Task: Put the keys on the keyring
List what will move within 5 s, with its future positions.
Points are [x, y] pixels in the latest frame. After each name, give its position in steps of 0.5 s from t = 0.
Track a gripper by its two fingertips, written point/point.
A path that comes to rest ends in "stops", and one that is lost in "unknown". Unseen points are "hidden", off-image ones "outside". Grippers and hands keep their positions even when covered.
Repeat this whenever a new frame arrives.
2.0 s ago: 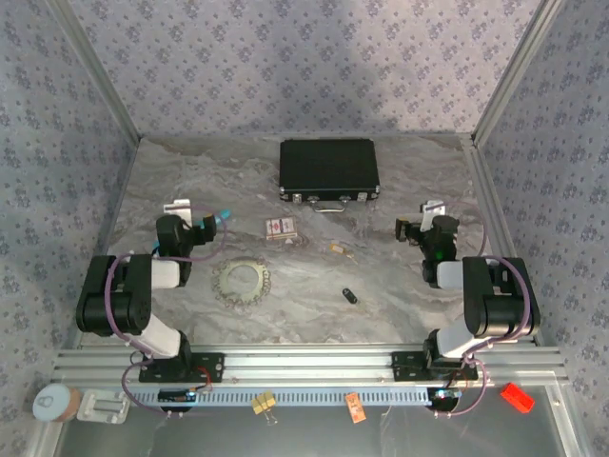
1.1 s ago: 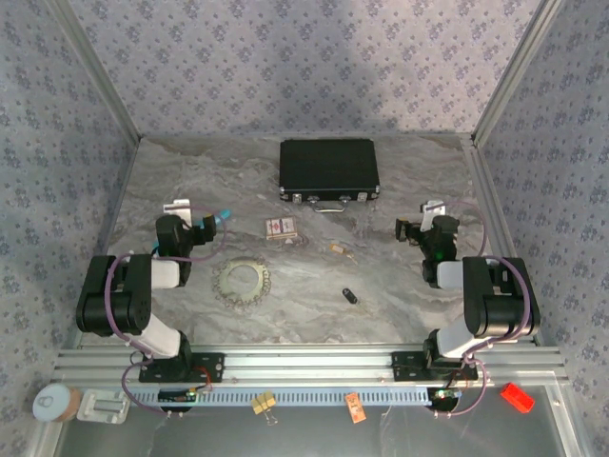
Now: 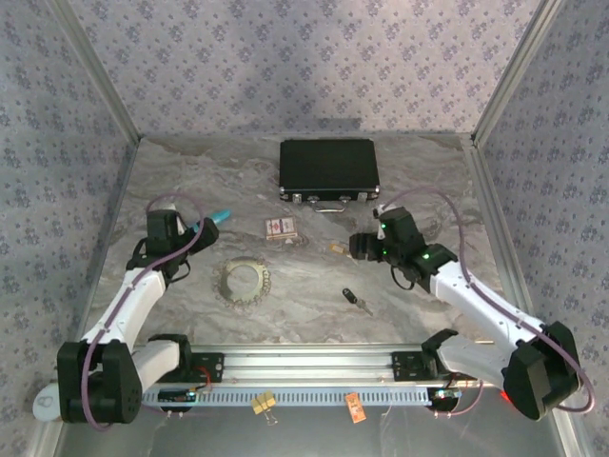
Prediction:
large metal keyring disc with small rings: [242, 281] [242, 281] [242, 281] [242, 281] [242, 281] [242, 281] [243, 279] hidden [282, 258] [288, 270] [299, 291]
robot's left gripper: [182, 243]/[210, 228] [198, 257]/[224, 240] [211, 264]/[231, 256] [225, 256]/[235, 256] [224, 260]/[232, 260] [225, 260]/[229, 261] [229, 253]/[229, 253] [241, 229]/[241, 229] [272, 236]/[272, 236] [291, 263]/[291, 263] [298, 275]/[298, 275]
robot's right gripper: [355, 241]/[382, 240] [310, 255]/[334, 247] [282, 252]/[297, 247] [294, 258]/[309, 253] [294, 257]/[309, 253] [293, 257]/[308, 253] [295, 257]/[309, 253] [322, 241]/[336, 238] [338, 239]/[354, 226] [317, 267]/[322, 253] [308, 282]/[309, 275]

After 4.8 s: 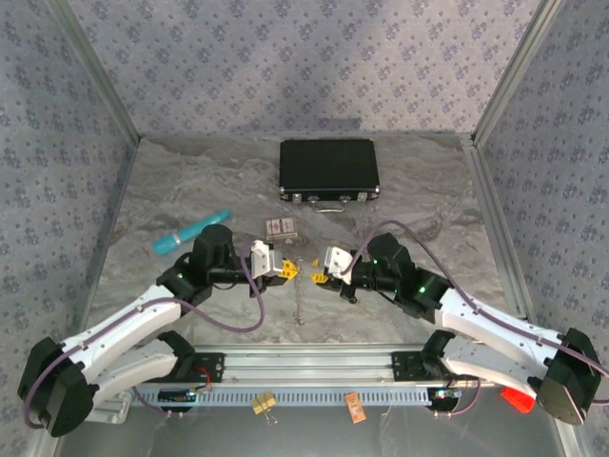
robot's left gripper: [296, 272]/[296, 272] [299, 278]/[299, 278] [300, 281]/[300, 281] [300, 282]/[300, 282] [287, 271]/[289, 285] [291, 281]/[291, 288] [293, 284]/[293, 289] [292, 288]/[292, 288] stops
robot's right gripper: [311, 275]/[313, 267] [306, 284]/[307, 279] [303, 286]/[305, 275] [300, 284]/[301, 280] [304, 284]/[304, 283] [304, 284]/[304, 284] [297, 287]/[297, 286] [298, 288]/[300, 278] [301, 289]/[302, 280] [300, 292]/[301, 282] [297, 291]/[298, 285]

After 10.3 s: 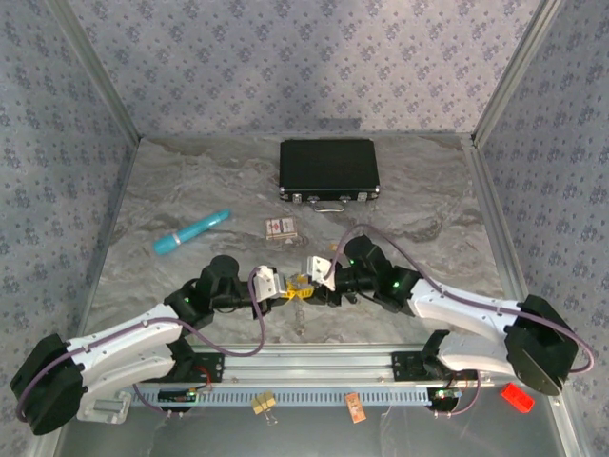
robot's right gripper: [297, 293]/[298, 282] [338, 266]/[347, 260] [360, 292]/[372, 290] [352, 301]/[364, 298] [348, 301]/[358, 298] [350, 298]/[354, 297] stops

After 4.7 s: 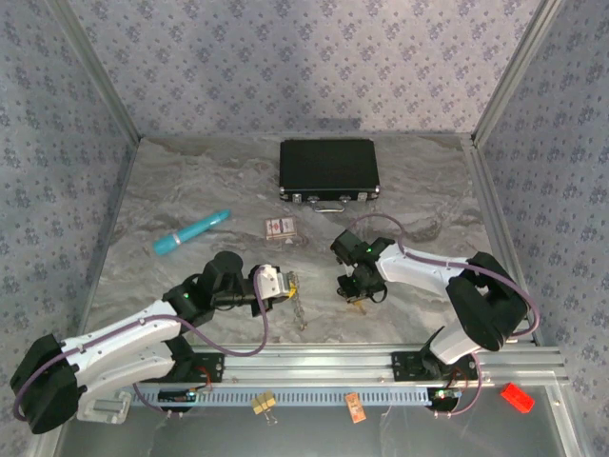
key with black tag: [350, 300] [350, 300] [350, 300] [349, 298] [347, 296] [333, 287] [317, 289] [308, 289] stops
robot's right gripper: [351, 297]/[355, 296] [352, 296]/[353, 296] [352, 298]/[354, 297] [351, 298]/[354, 297] [352, 295]/[352, 295] [336, 276]/[336, 275] [315, 286]/[315, 286] [304, 290]/[305, 290] [303, 287]/[303, 287] stops

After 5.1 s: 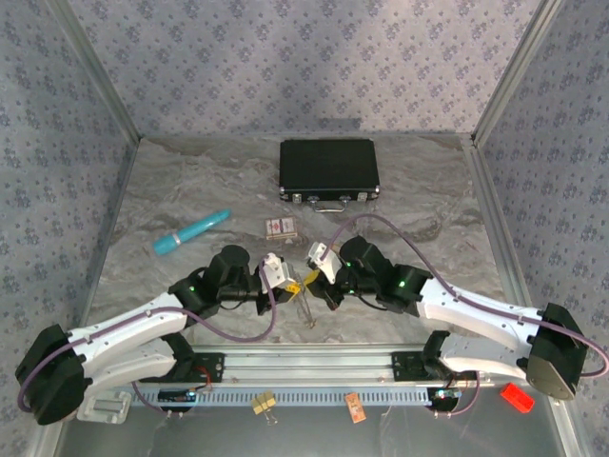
robot's right gripper: [306, 283]/[306, 282] [304, 279]/[306, 276] [315, 278]/[322, 267] [306, 294]/[308, 282] [301, 291]/[302, 285] [304, 289]/[304, 289] [302, 287]/[302, 287] [307, 293]/[308, 279] [308, 288]/[309, 285] [307, 292]/[309, 283] [305, 288]/[306, 281]

